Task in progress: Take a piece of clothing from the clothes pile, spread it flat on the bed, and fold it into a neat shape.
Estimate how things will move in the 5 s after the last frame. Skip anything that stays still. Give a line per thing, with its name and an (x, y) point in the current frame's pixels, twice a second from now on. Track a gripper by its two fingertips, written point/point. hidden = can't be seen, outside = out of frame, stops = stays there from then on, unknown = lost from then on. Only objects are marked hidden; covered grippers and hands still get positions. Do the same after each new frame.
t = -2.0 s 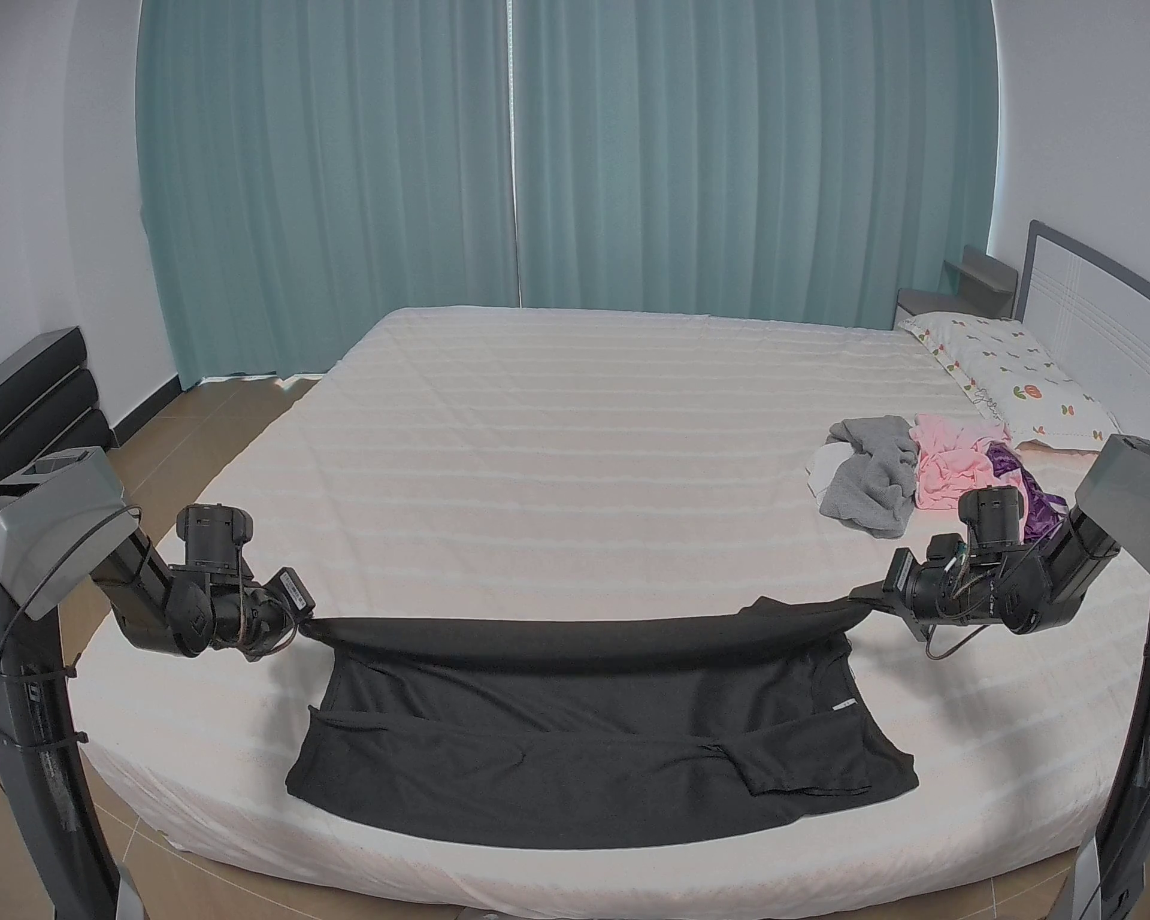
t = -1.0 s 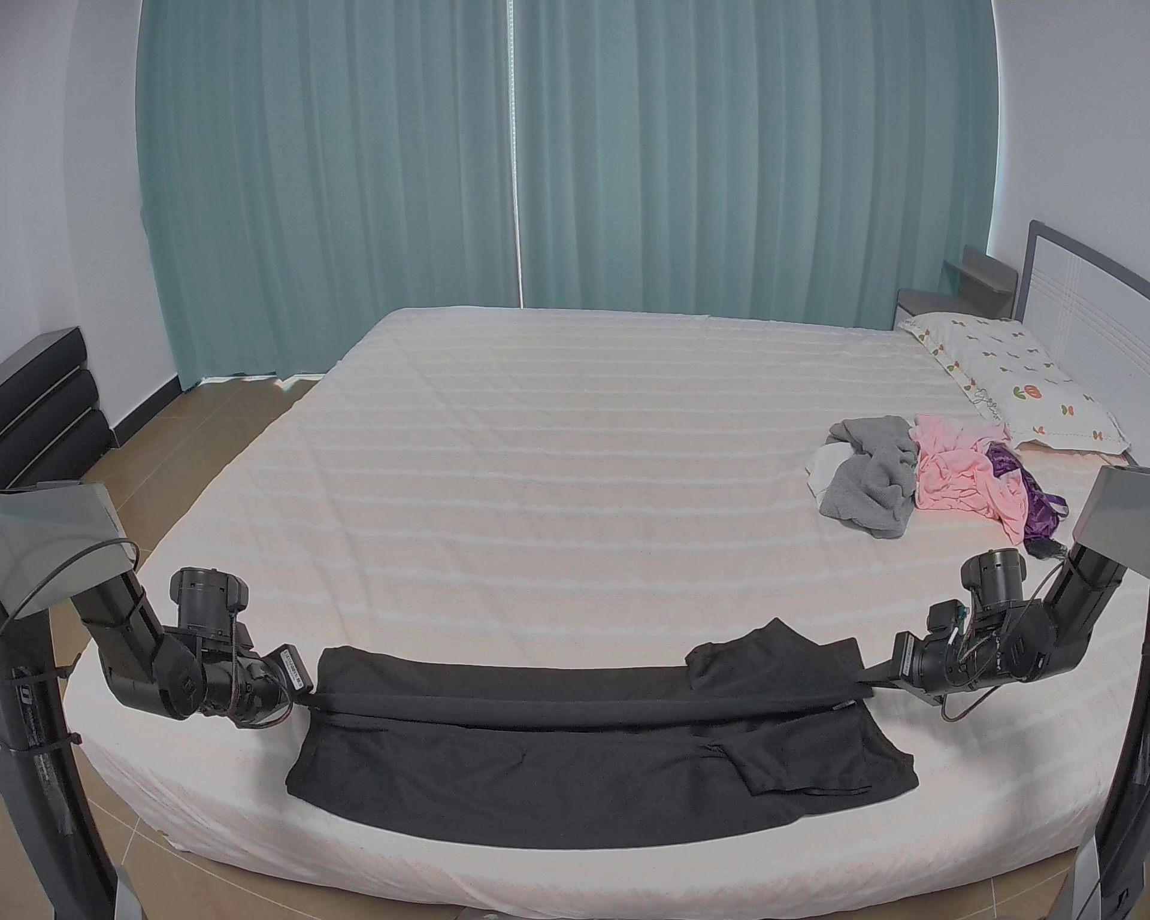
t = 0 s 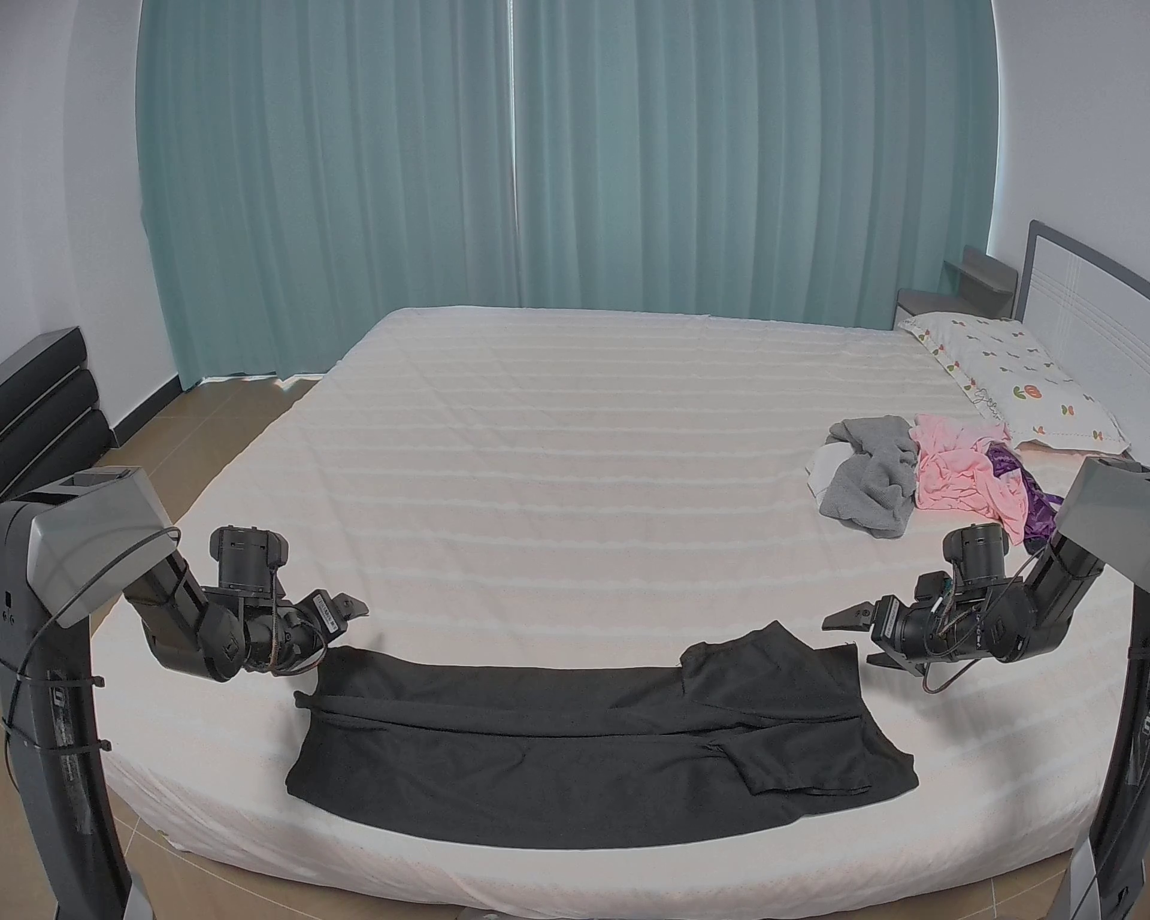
robot's left gripper: (307, 647)/(362, 609) (334, 639)/(337, 637) (308, 631)/(311, 628) (309, 632)/(312, 629) (310, 627)/(313, 625) (322, 616)/(325, 613) (324, 621)/(333, 614) (295, 646)/(341, 597) (287, 646)/(333, 595) (287, 646)/(333, 596) (279, 654)/(327, 604)
robot's right gripper: (826, 625)/(870, 659) (826, 636)/(870, 668) (824, 633)/(870, 668) (818, 636)/(854, 661) (850, 631)/(853, 633) (858, 620)/(861, 623) (842, 615)/(874, 640) (815, 592)/(864, 621) (794, 635)/(841, 657) (822, 668)/(825, 669) (847, 675)/(849, 676)

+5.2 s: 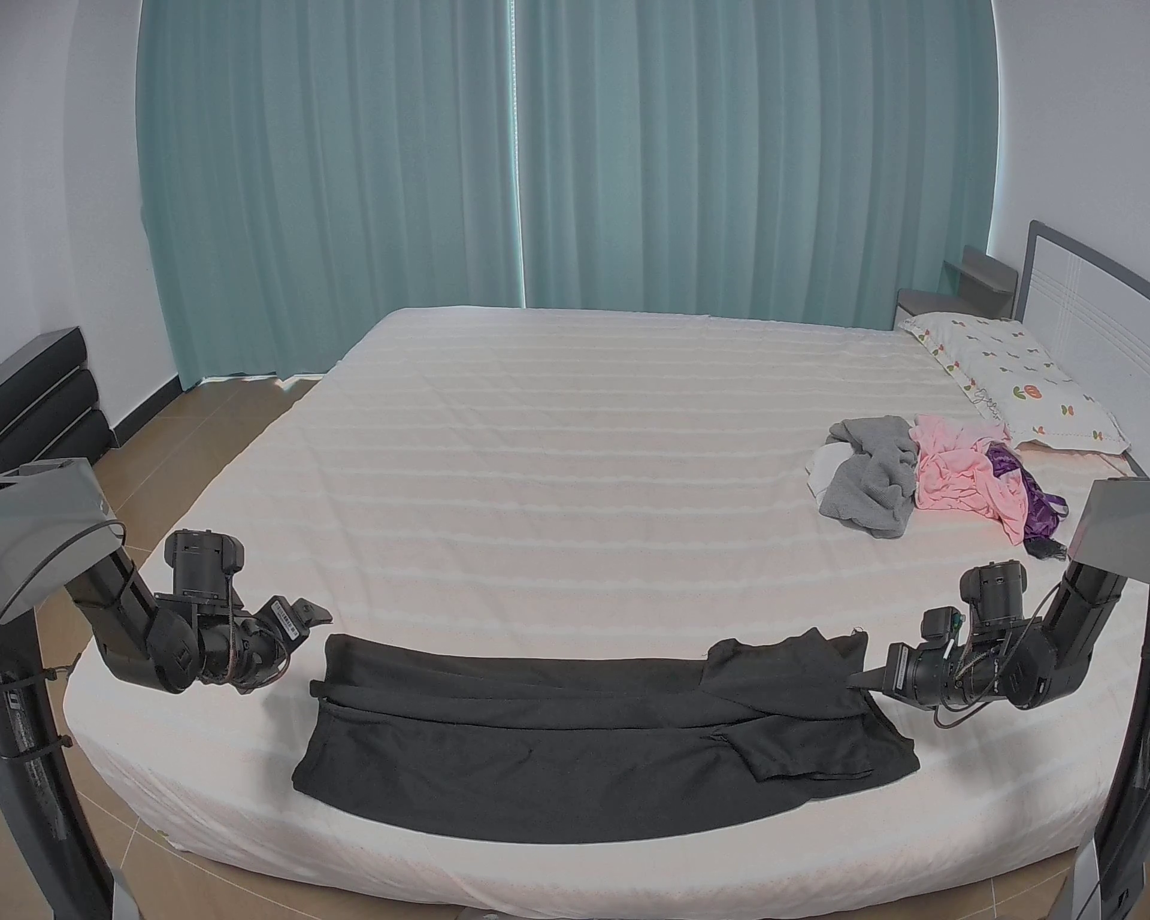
black T-shirt: (602, 737) (602, 737) (602, 737) (602, 737) (602, 737) (602, 737) (601, 730) (602, 708) stops
robot's left gripper: (277, 666)/(328, 618) (297, 689)/(354, 646) (328, 684)/(339, 677) (321, 668)/(325, 665) (322, 658)/(325, 655) (321, 655)/(324, 652) (317, 618)/(321, 615) (317, 578)/(320, 575) (317, 569)/(321, 566) (326, 588)/(329, 585) (326, 604)/(329, 601)
robot's right gripper: (851, 682)/(853, 683) (856, 695)/(858, 696) (836, 686)/(879, 703) (837, 673)/(889, 713) (823, 679)/(875, 720) (848, 702)/(851, 704) (865, 627)/(867, 629) (855, 558)/(858, 560) (841, 526)/(844, 528) (838, 552)/(841, 555) (843, 568)/(845, 570)

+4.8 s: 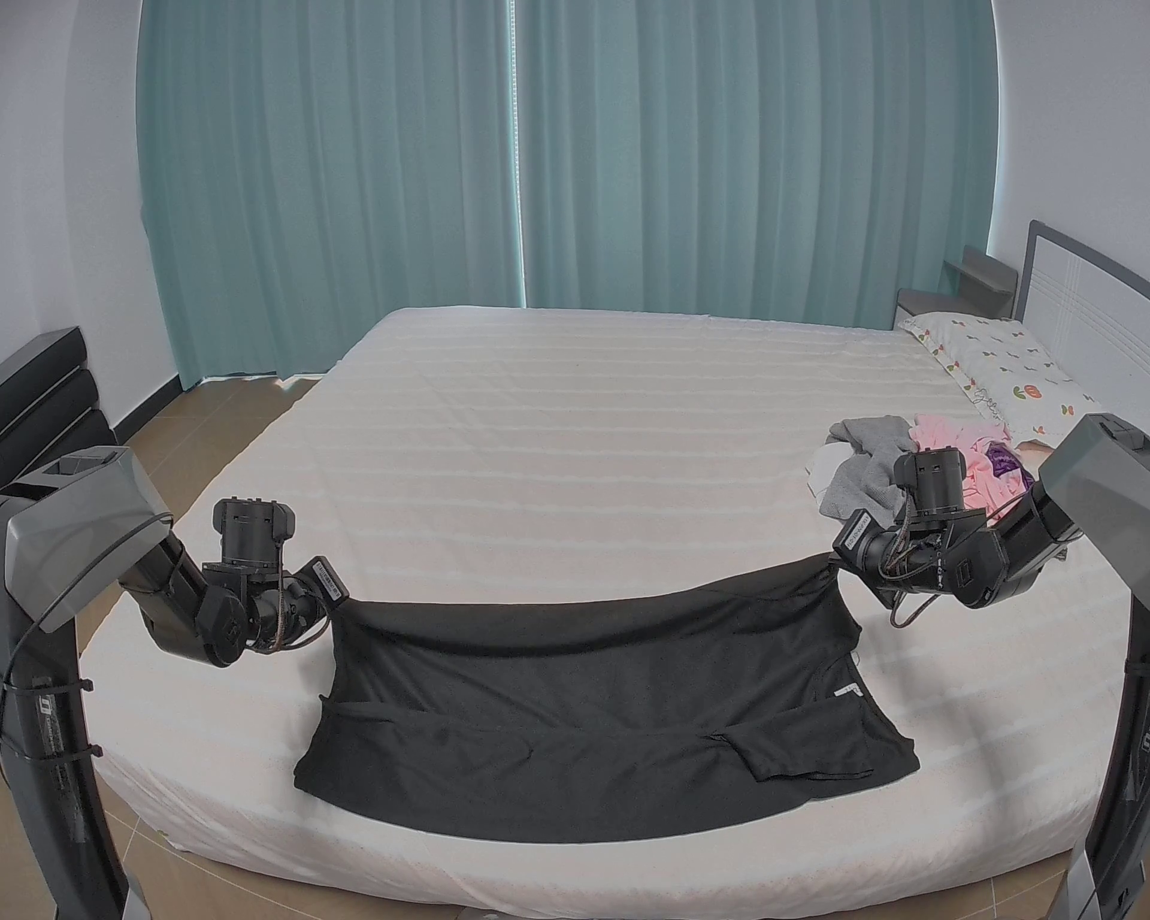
black T-shirt: (604, 704) (602, 719) (602, 733) (602, 737) (602, 737) (602, 737) (602, 737) (602, 737) (602, 737) (601, 732) (601, 709)
robot's left gripper: (328, 598)/(331, 595) (315, 620)/(318, 617) (305, 672)/(309, 669) (303, 703)/(307, 701) (280, 704)/(343, 670) (300, 641)/(358, 601) (327, 640)/(340, 630) (316, 627)/(319, 625) (297, 637)/(316, 619) (274, 678)/(327, 629) (283, 709)/(338, 662)
robot's right gripper: (837, 559)/(839, 562) (853, 598)/(856, 601) (860, 649)/(863, 651) (860, 687)/(863, 690) (836, 639)/(886, 678) (830, 610)/(872, 657) (830, 621)/(871, 669) (836, 625)/(875, 674) (842, 626)/(881, 676) stops

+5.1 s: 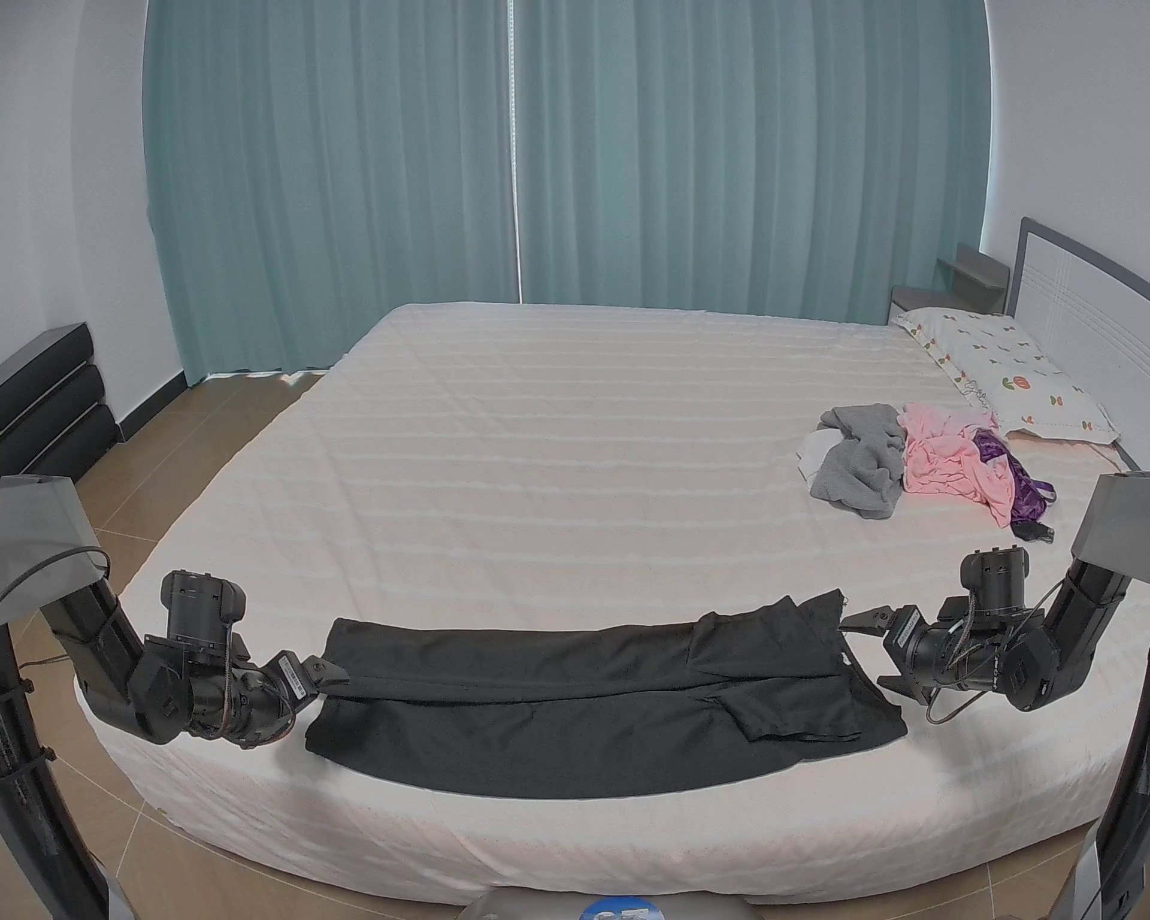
black T-shirt: (602, 701) (602, 694) (602, 694) (599, 692) (598, 693) (598, 686) (598, 677) (598, 668) stops
robot's left gripper: (288, 720)/(344, 676) (296, 735)/(354, 694) (326, 732)/(336, 726) (310, 748)/(313, 746) (293, 751)/(329, 735) (279, 717)/(340, 676) stops
robot's right gripper: (845, 627)/(881, 679) (844, 628)/(881, 681) (844, 628)/(880, 681) (845, 628)/(881, 681) (845, 627)/(881, 681) (814, 643)/(851, 703) (787, 681)/(832, 741) (779, 663)/(817, 728) (777, 643)/(809, 708) (773, 643)/(807, 706) (794, 681)/(796, 684)

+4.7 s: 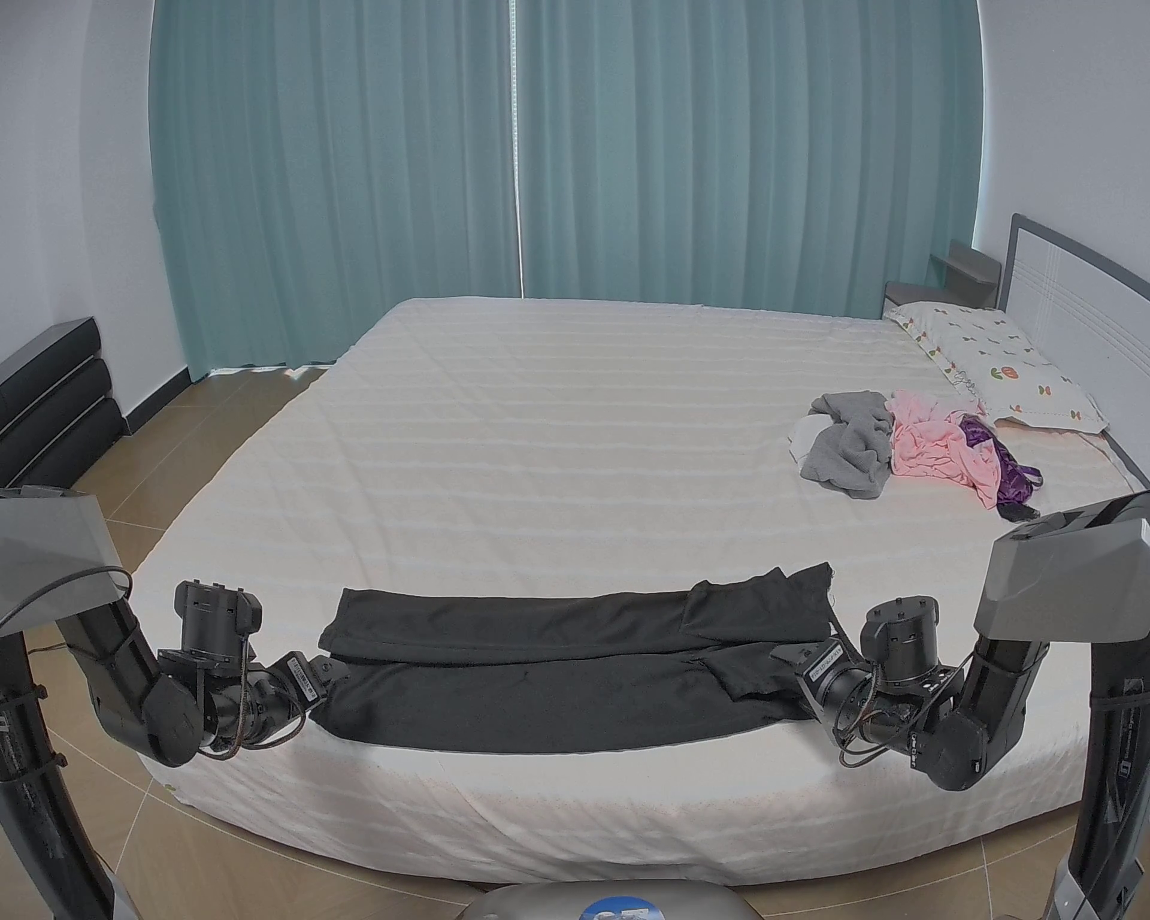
black T-shirt: (598, 663) (598, 663) (598, 663) (596, 676) (595, 687) (595, 688) (595, 688) (595, 687) (595, 685) (595, 665) (582, 661)
robot's left gripper: (283, 711)/(343, 670) (282, 711)/(342, 670) (281, 709)/(342, 668) (283, 689)/(340, 644) (304, 654)/(363, 612) (313, 664)/(376, 638) (323, 668)/(386, 642) (352, 662)/(356, 660) (348, 661)/(353, 659) (352, 642)/(356, 640) (357, 622)/(361, 620)
robot's right gripper: (778, 654)/(805, 700) (798, 683)/(800, 686) (800, 685)/(811, 702) (794, 650)/(830, 711) (801, 643)/(835, 705) (801, 644)/(835, 707) (798, 647)/(833, 709) (798, 650)/(833, 711) (812, 637)/(842, 701) (824, 627)/(851, 692) (830, 624)/(856, 689)

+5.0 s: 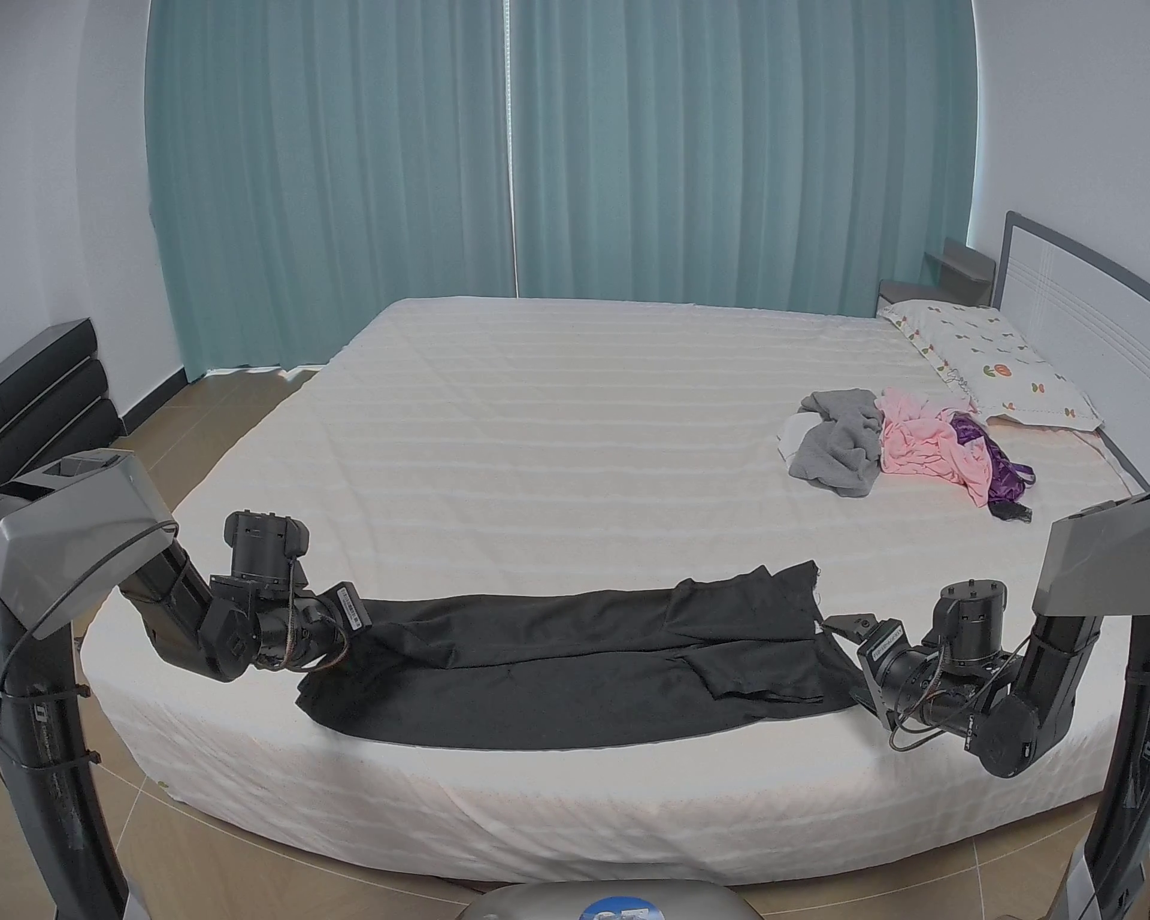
black T-shirt: (582, 661) (541, 661) (510, 658) (454, 658) (408, 659) (406, 664) (404, 669) (425, 673) (483, 677) (540, 681) (575, 683)
robot's left gripper: (357, 622)/(361, 620) (380, 599)/(385, 596) (425, 595)/(430, 593) (479, 587)/(484, 585) (500, 593)/(504, 591) (491, 602)/(527, 583) (430, 571)/(498, 518) (382, 621)/(439, 558) (370, 642)/(420, 574) (371, 648)/(421, 581) (374, 653)/(426, 587)
robot's right gripper: (830, 624)/(856, 689) (830, 625)/(856, 690) (829, 626)/(855, 691) (827, 631)/(854, 694) (827, 630)/(853, 693) (825, 631)/(852, 695) (822, 636)/(850, 699) (818, 639)/(846, 701) (784, 642)/(821, 698) (727, 637)/(775, 687) (673, 617)/(726, 665)

